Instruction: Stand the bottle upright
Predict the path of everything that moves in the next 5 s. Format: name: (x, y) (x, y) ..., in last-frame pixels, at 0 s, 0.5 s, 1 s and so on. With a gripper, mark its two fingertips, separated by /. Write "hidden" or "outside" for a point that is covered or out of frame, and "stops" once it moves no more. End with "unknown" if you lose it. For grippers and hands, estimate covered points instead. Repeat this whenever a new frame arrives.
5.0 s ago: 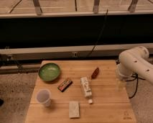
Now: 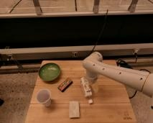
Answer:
white bottle: (87, 89) (87, 89) (88, 90) (89, 91) (90, 91) (90, 92) (91, 92) (92, 93) (93, 93) (94, 94) (94, 95)
robot gripper: (96, 93)/(88, 87) (96, 94)/(89, 88) (97, 95)/(90, 88) (97, 96)/(91, 89) (97, 97)/(93, 90) (97, 98)/(94, 91) (97, 99)/(95, 92) (97, 100)/(96, 93) (97, 101)/(97, 94) (97, 101)/(98, 95) (98, 102)/(99, 96)

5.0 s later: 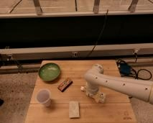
white bottle: (94, 95) (95, 95) (95, 95) (96, 95) (96, 95) (97, 95) (97, 95) (98, 95) (98, 95) stops
robot gripper: (98, 102)/(99, 96) (98, 103)/(100, 96) (98, 103)/(101, 96) (99, 103)/(101, 95) (99, 103)/(102, 95) (100, 103)/(102, 95) (100, 103)/(103, 95) (101, 103)/(103, 95) (101, 103)/(104, 95) stops

